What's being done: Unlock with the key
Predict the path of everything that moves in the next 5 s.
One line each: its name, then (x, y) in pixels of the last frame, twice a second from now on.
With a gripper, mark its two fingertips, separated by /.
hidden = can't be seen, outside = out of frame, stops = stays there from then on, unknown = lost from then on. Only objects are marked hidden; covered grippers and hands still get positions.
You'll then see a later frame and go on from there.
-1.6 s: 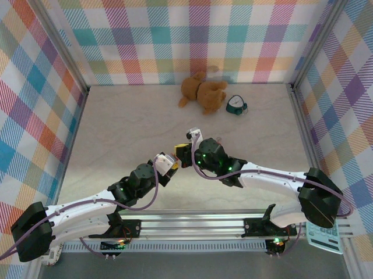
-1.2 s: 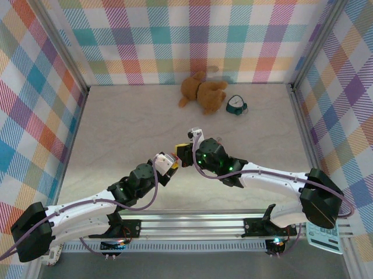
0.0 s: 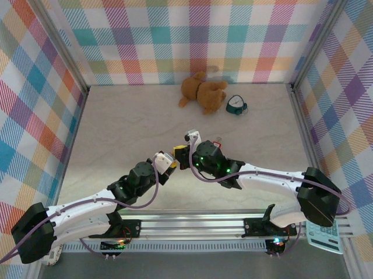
red padlock: (169, 157) (171, 157) (173, 155) (177, 151) (181, 146) (184, 159) (183, 163) stops
small silver key: (174, 155) (174, 156) (178, 155) (183, 150) (189, 146) (194, 160) (194, 164) stops
robot's left gripper: (168, 154)/(174, 160) (169, 155)/(175, 161) (173, 153)/(179, 159) (171, 143)/(178, 148) (178, 144)/(181, 150) (184, 156)/(185, 160) (184, 160)/(185, 164) stops
robot's right gripper: (174, 152)/(175, 152) (174, 156)/(174, 156) (178, 156)/(181, 155) (193, 155)/(199, 154) (213, 137)/(220, 137) (206, 143)/(212, 143) (198, 153)/(202, 152) (195, 158)/(199, 156) (193, 164)/(197, 162) stops

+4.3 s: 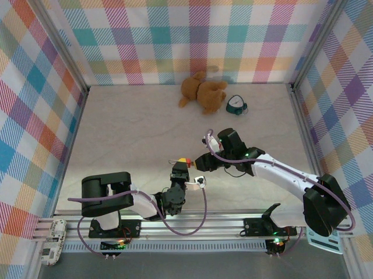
red padlock: (183, 162) (183, 162) (183, 163) (182, 163) (185, 162) (193, 159) (195, 158) (194, 156) (193, 156) (193, 158) (186, 161)
small silver key: (194, 164) (193, 164) (193, 164) (192, 164) (195, 162) (204, 159) (205, 159) (204, 157) (204, 157) (203, 159) (196, 163)
robot's left gripper: (184, 160)/(185, 163) (184, 159)/(185, 163) (184, 160)/(185, 164) (184, 160)/(185, 164) (185, 159)/(186, 163) (194, 155)/(196, 160) (195, 153)/(197, 157) (194, 151)/(195, 155) (194, 151)/(195, 155) (194, 153)/(196, 159) (194, 155)/(196, 163)
robot's right gripper: (195, 165)/(199, 163) (194, 164)/(199, 162) (193, 163)/(199, 160) (193, 161)/(199, 159) (197, 154)/(203, 159) (197, 150)/(200, 157) (199, 152)/(203, 159) (196, 152)/(199, 157) (197, 153)/(199, 157) (198, 155)/(200, 159) (198, 156)/(200, 160)

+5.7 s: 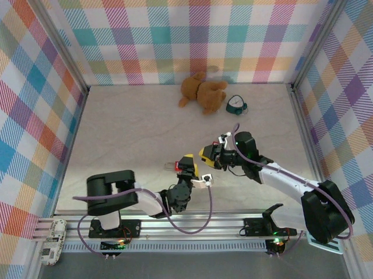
red padlock: (177, 167) (177, 167) (177, 167) (177, 167) (177, 167) (177, 167) (178, 168) (178, 168) (178, 168) (181, 165) (189, 158)
small silver key: (187, 168) (187, 168) (187, 168) (188, 167) (188, 167) (188, 167) (189, 166) (189, 166) (189, 166) (192, 164) (199, 161)
robot's left gripper: (192, 155)/(195, 163) (150, 122)/(168, 130) (171, 146)/(184, 155) (175, 150)/(182, 162) (177, 158)/(180, 170) (176, 164)/(178, 173) (176, 166)/(180, 174) (178, 165)/(182, 173) (176, 167)/(179, 173) (175, 159)/(178, 165) (184, 155)/(185, 161)
robot's right gripper: (200, 153)/(203, 158) (206, 139)/(214, 144) (208, 142)/(218, 146) (210, 146)/(220, 149) (210, 146)/(220, 150) (210, 146)/(221, 149) (210, 146)/(221, 149) (211, 145)/(221, 148) (211, 146)/(221, 149) (213, 145)/(223, 149) (205, 143)/(212, 152)

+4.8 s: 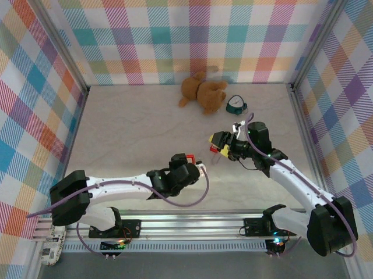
red padlock: (187, 160) (191, 156) (196, 153) (198, 149) (198, 143) (198, 140) (198, 144) (198, 147) (198, 146) (194, 148) (191, 150)
small silver key: (198, 162) (202, 159) (206, 155) (209, 151) (208, 145) (208, 141) (208, 145) (208, 148) (208, 147) (204, 148) (202, 150)
robot's left gripper: (183, 155)/(184, 162) (194, 151)/(195, 155) (195, 149)/(196, 153) (194, 146)/(195, 150) (193, 144)/(196, 151) (175, 143)/(184, 155) (179, 147)/(183, 158) (188, 152)/(189, 154) (184, 148)/(187, 155) (174, 140)/(184, 157) (182, 149)/(183, 150)
robot's right gripper: (210, 140)/(217, 148) (200, 147)/(206, 157) (200, 146)/(203, 154) (198, 146)/(200, 153) (198, 147)/(199, 152) (203, 135)/(205, 139) (202, 143)/(204, 146) (201, 145)/(203, 148) (200, 144)/(203, 147) (197, 144)/(199, 147) (195, 147)/(198, 150)

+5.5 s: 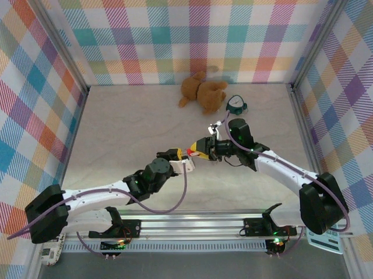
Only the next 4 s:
red padlock: (189, 152) (191, 155) (195, 160) (193, 163) (191, 165) (191, 166) (190, 168) stops
small silver key: (200, 152) (202, 155) (206, 160) (205, 162) (202, 165) (202, 165) (200, 167) stops
robot's left gripper: (180, 150)/(180, 151) (178, 148)/(178, 149) (183, 153)/(183, 154) (182, 158)/(182, 158) (179, 160)/(179, 161) (180, 161)/(180, 162) (180, 163)/(180, 164) stops
robot's right gripper: (192, 149)/(194, 153) (190, 149)/(193, 154) (190, 151)/(197, 156) (201, 151)/(208, 149) (200, 164)/(207, 158) (196, 171)/(201, 164) (195, 169)/(198, 165) (194, 169)/(197, 166) (194, 173)/(196, 170)

